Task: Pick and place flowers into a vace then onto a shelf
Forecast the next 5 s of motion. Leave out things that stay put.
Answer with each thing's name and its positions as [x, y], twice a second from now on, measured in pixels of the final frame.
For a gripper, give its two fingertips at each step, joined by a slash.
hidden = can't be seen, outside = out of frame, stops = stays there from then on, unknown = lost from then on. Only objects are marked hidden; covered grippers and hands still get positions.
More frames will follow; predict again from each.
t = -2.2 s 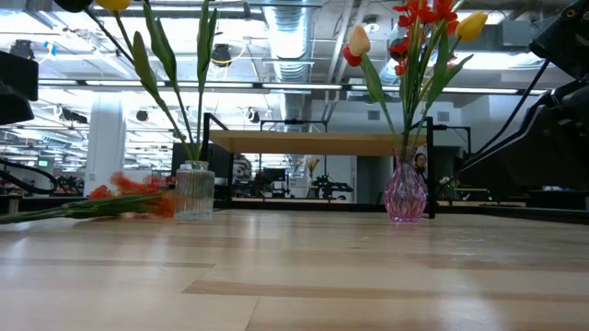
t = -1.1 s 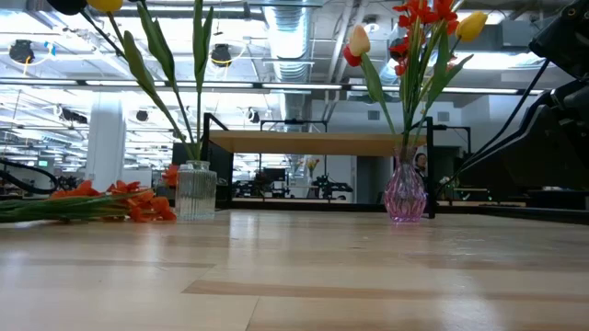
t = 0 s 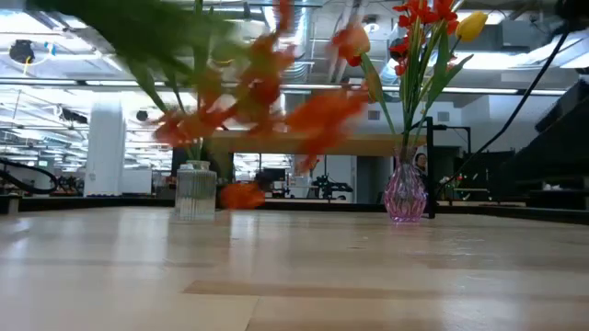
orange flower bunch: [216, 78] hidden hidden hidden hidden hidden hidden hidden hidden hidden [296, 28]
robot's right gripper: [531, 153]/[505, 172] outside outside outside outside outside outside outside outside outside outside

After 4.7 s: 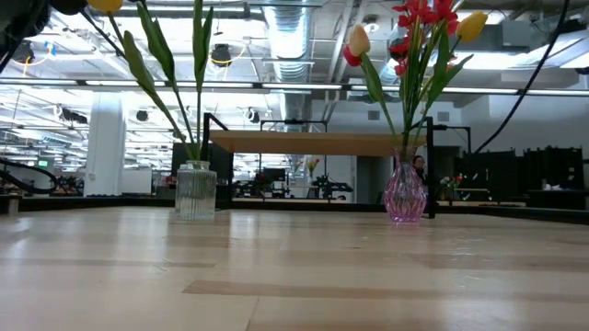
orange flower bunch: hidden [296, 28] [274, 32] [272, 39] [266, 41] [260, 43] [254, 45] [249, 47] [249, 45] [251, 42] [254, 39]
robot's right gripper: outside outside outside [271, 15]/[271, 15] [271, 16]/[271, 16] [263, 22]/[263, 22] [254, 20]/[254, 20] [250, 21]/[250, 21] [252, 17]/[252, 17] stops

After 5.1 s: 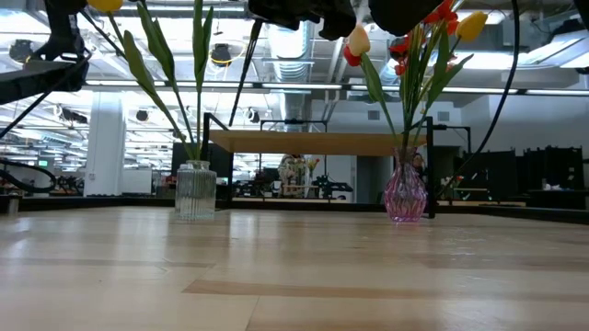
orange flower bunch: [254, 39] [250, 39] [244, 37] [235, 33] [230, 32] [225, 31] [208, 31] [183, 33] [148, 26] [111, 12] [114, 7]
robot's right gripper: [254, 14]/[254, 14] [251, 8]/[252, 8] [244, 2]/[245, 2] outside outside outside outside outside outside outside outside

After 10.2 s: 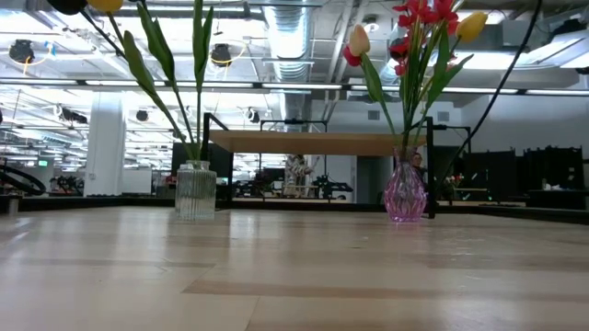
orange flower bunch: hidden hidden hidden hidden [161, 6] [170, 12] [191, 19] [198, 24] [199, 29] [204, 34] [214, 41]
robot's left gripper: outside outside outside outside outside outside outside [206, 18]/[206, 18] [199, 30]/[199, 30] [205, 53]/[205, 53] [211, 72]/[211, 72]
robot's right gripper: outside outside outside outside outside [416, 15]/[416, 15] [427, 16]/[427, 16] [430, 19]/[430, 19] [410, 37]/[410, 37] [404, 45]/[404, 45] [404, 45]/[404, 45]

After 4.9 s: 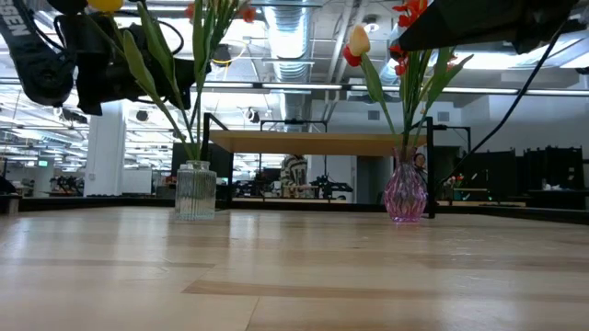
orange flower bunch: [212, 40] [222, 47] [225, 52] [230, 54] [237, 59] [241, 62] [248, 72] [249, 70] [253, 73] [265, 93] [269, 97]
robot's left gripper: [210, 68]/[210, 68] [215, 83]/[215, 83] [217, 88]/[216, 88] [219, 96]/[219, 96] [220, 102]/[220, 102] [223, 102]/[223, 102] [227, 114]/[227, 114] stops

